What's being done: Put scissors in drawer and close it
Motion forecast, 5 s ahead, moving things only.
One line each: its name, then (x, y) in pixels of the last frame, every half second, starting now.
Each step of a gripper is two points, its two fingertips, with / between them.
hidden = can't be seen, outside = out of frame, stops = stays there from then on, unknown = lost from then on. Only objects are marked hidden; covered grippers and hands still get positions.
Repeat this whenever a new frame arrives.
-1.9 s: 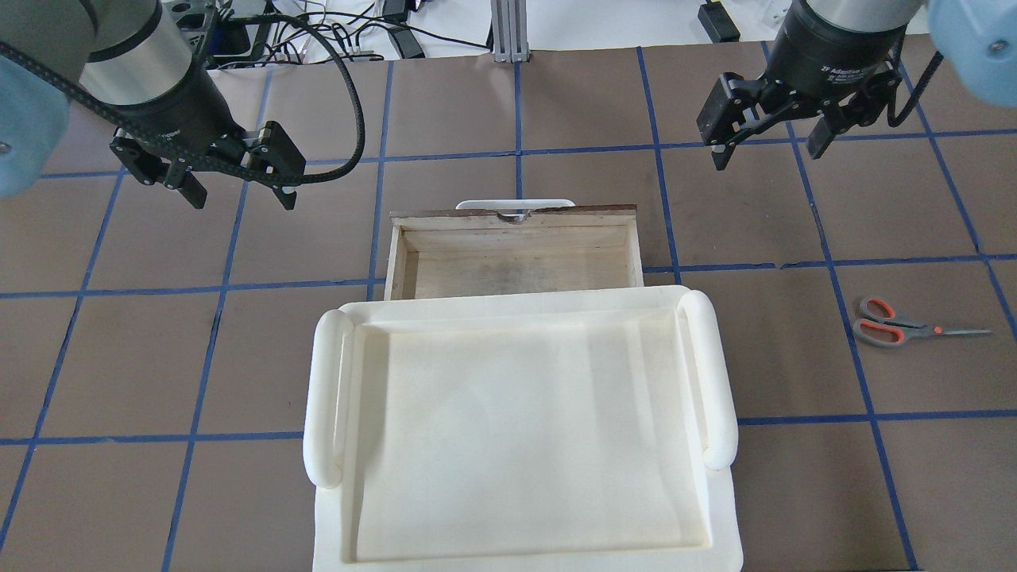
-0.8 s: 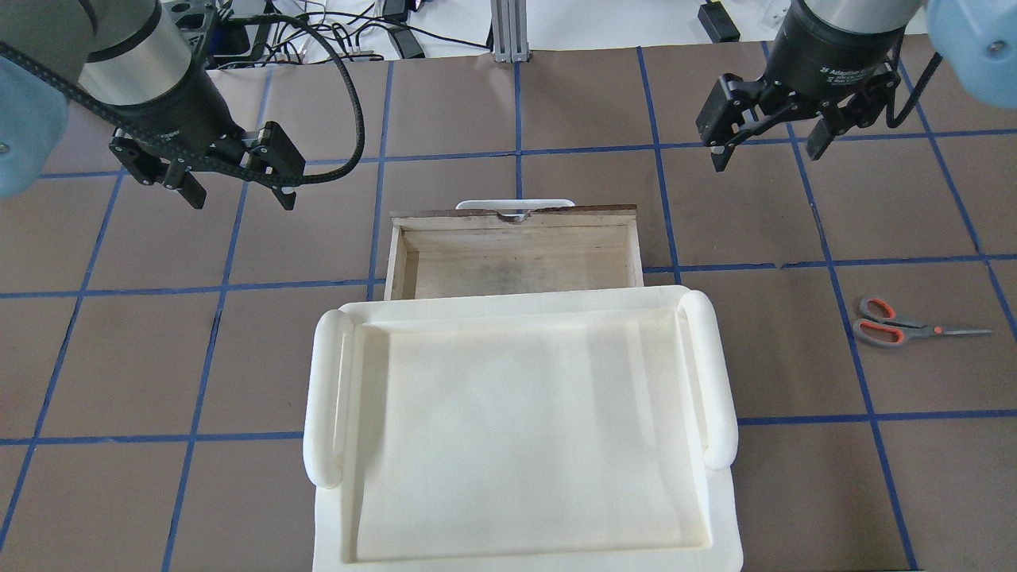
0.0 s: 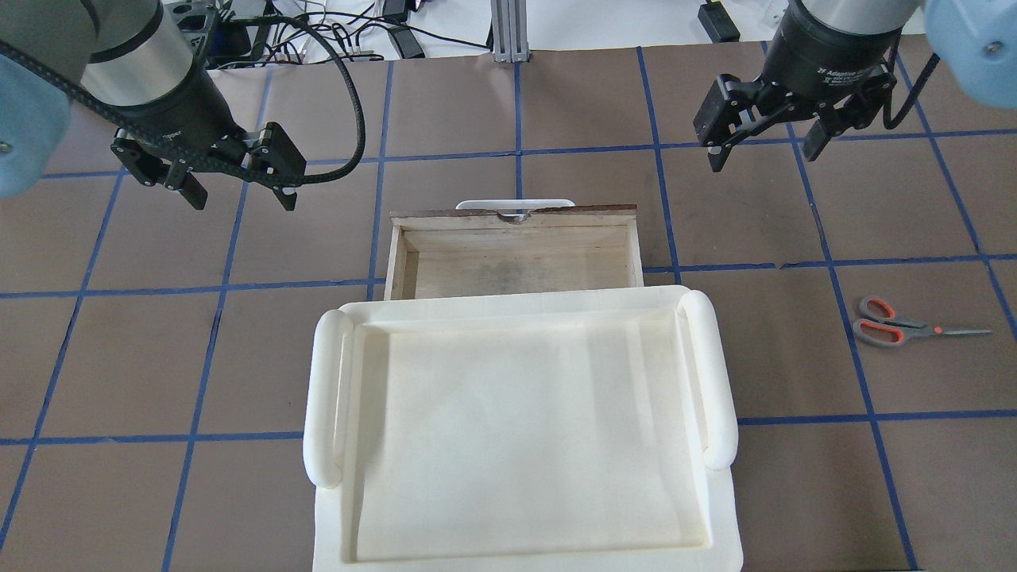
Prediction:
robot's right gripper: (716, 165)/(803, 156) (717, 165)/(803, 156) (746, 183)/(823, 161) (836, 243)/(891, 203) (964, 312)/(989, 264) (964, 347)/(969, 293) (957, 354)/(953, 300) (933, 355)/(923, 300) (925, 350)/(914, 296) (921, 352)/(910, 298) (917, 352)/(906, 304)

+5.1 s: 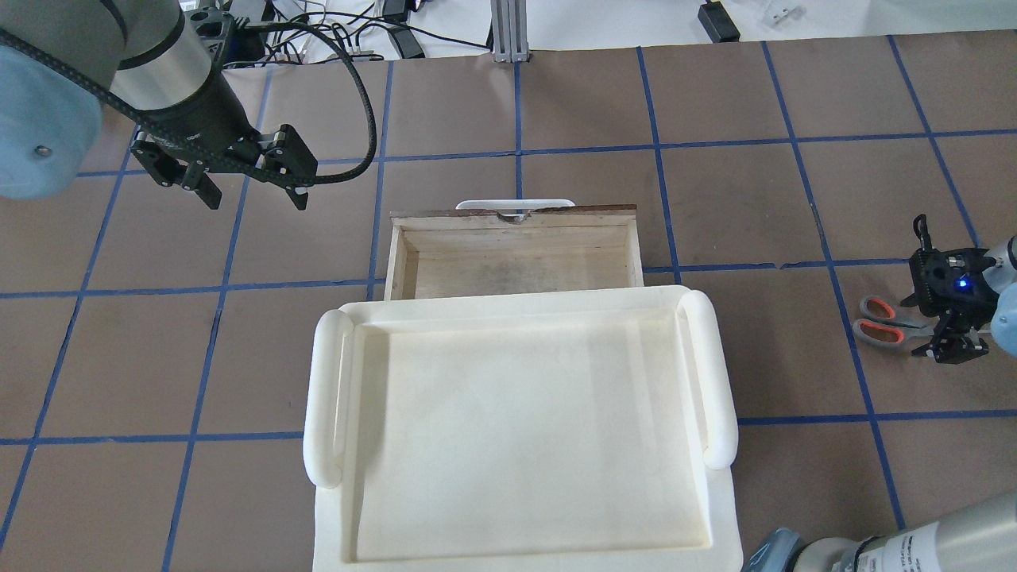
grey and orange scissors: (912, 326) (912, 325) (913, 324) (917, 317) (935, 285) (947, 231) (925, 171) (822, 153) (711, 174) (606, 209) (518, 241)
robot's right gripper: (917, 352)/(906, 305) (916, 348)/(906, 307) (914, 340)/(907, 312) (918, 330)/(913, 311) (938, 302)/(934, 282) (955, 245)/(950, 224) (934, 178)/(927, 156) (843, 158)/(835, 136) (692, 172)/(686, 148) (570, 222)/(566, 199) (527, 255)/(523, 234)

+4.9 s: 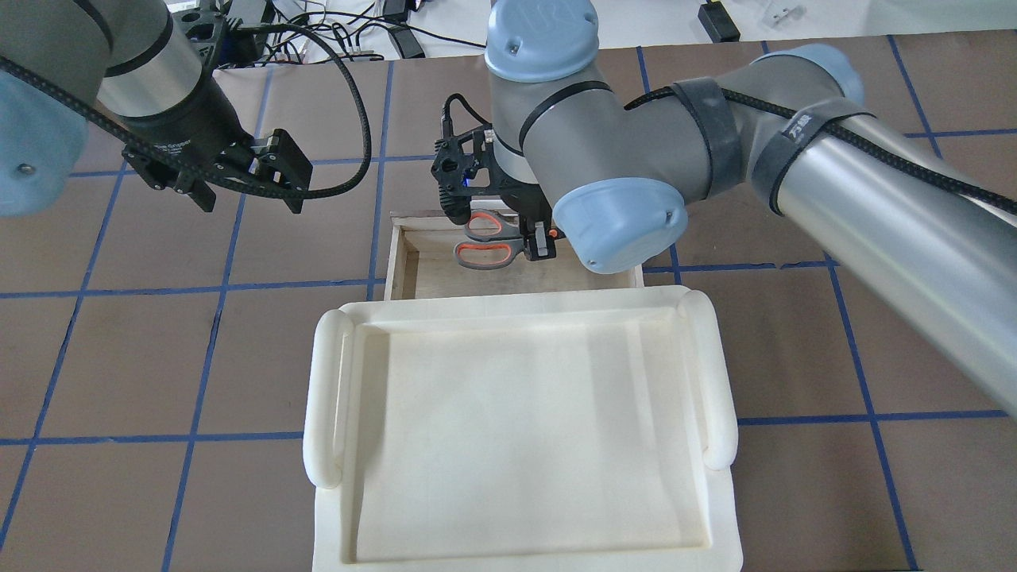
grey and orange scissors: (520, 238) (508, 255) (500, 267) (497, 272) stops
robot's left gripper: (211, 207)/(292, 208) (210, 208)/(292, 209) (211, 208)/(292, 209) (217, 205)/(298, 205) (221, 205)/(302, 204) (221, 205)/(302, 204) (221, 205)/(301, 204) (218, 204)/(299, 203) (222, 204)/(301, 202) (217, 196)/(297, 196) (239, 180)/(315, 180)
robot's right gripper: (531, 252)/(527, 230) (513, 271)/(510, 250) (512, 280)/(509, 260) (512, 286)/(509, 266) (510, 288)/(507, 268) (501, 293)/(499, 273) (496, 302)/(491, 260) (494, 293)/(494, 230) (508, 258)/(523, 193) (570, 203)/(608, 142) (627, 179)/(691, 134)

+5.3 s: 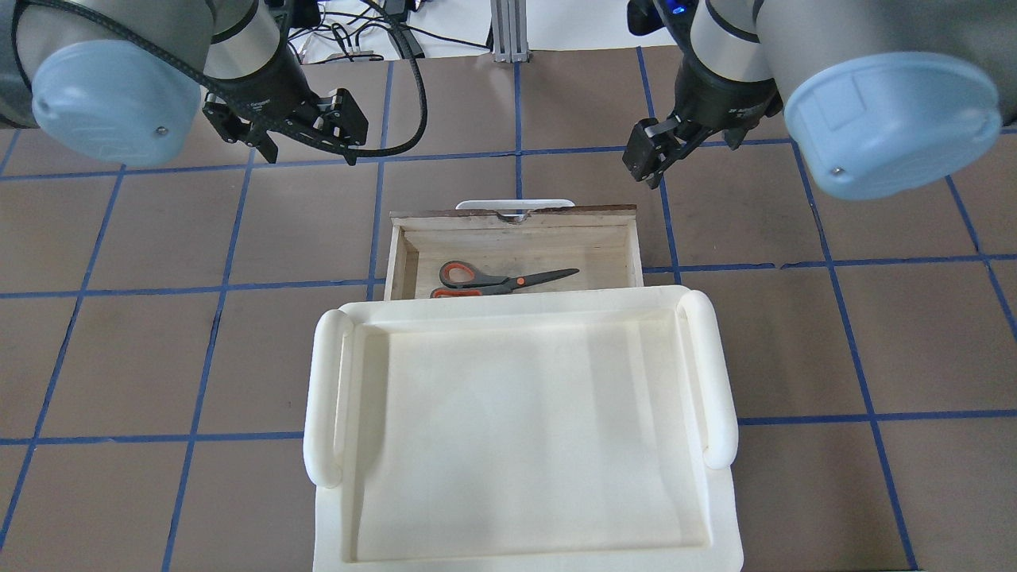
wooden drawer with white handle: (515, 264) (515, 264) (515, 264) (515, 264) (515, 264) (514, 272) (511, 282) (509, 292) (507, 305) (508, 318) (508, 329)
robot's left gripper: (274, 159)/(348, 160) (358, 150)/(425, 149) (425, 177)/(486, 171) (453, 202)/(511, 196) (454, 211)/(512, 206) (451, 221)/(511, 215) (450, 222)/(511, 216) (444, 236)/(506, 231) (439, 252)/(502, 248) (434, 270)/(498, 265) (433, 287)/(497, 281)
robot's right gripper: (651, 180)/(725, 145) (676, 172)/(758, 150) (687, 158)/(771, 139) stops

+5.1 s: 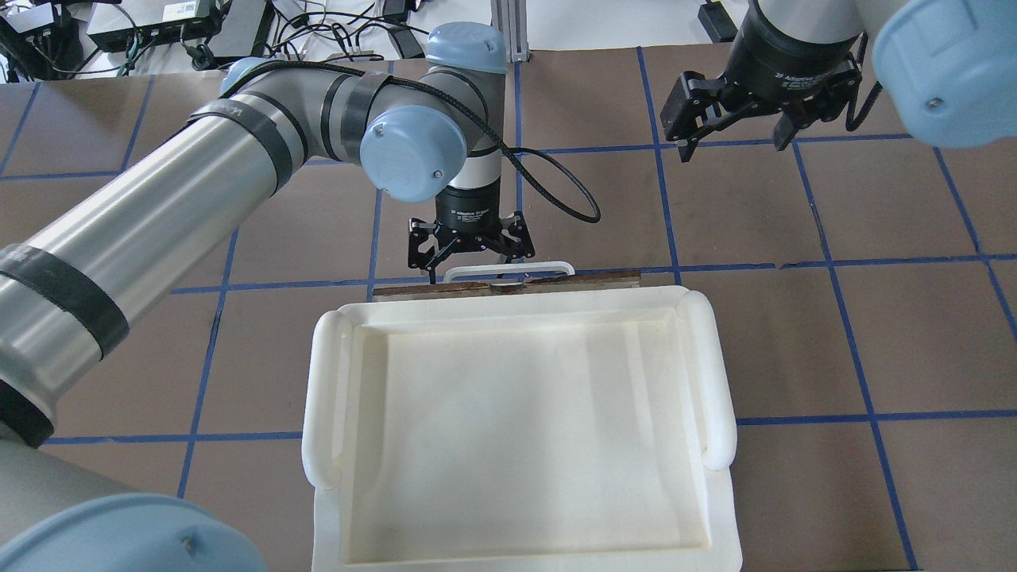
wooden drawer with white handle: (508, 331) (511, 342) (512, 351) (512, 356) hidden hidden hidden hidden hidden hidden hidden
robot's left gripper: (433, 288)/(496, 283) (436, 300)/(501, 293) (434, 309)/(499, 302) (431, 317)/(497, 309) (433, 325)/(499, 318) (434, 327)/(500, 322) (427, 312)/(493, 307) (383, 211)/(452, 206) (300, 126)/(371, 124) (218, 113)/(296, 116) (194, 157)/(275, 159)

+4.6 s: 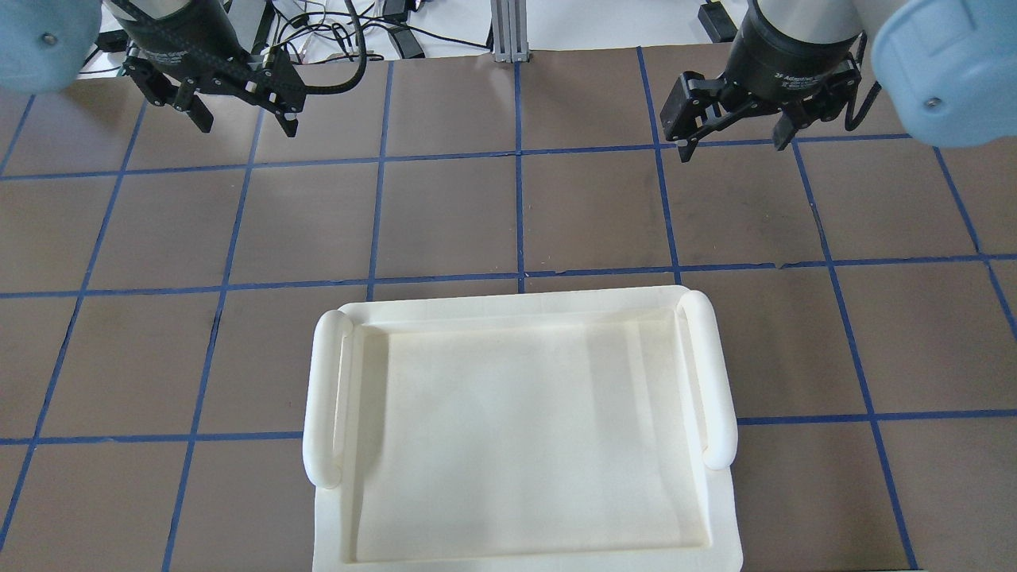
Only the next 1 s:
robot's left gripper: (208, 128)/(287, 131) (188, 160)/(270, 162) (181, 164)/(263, 165)

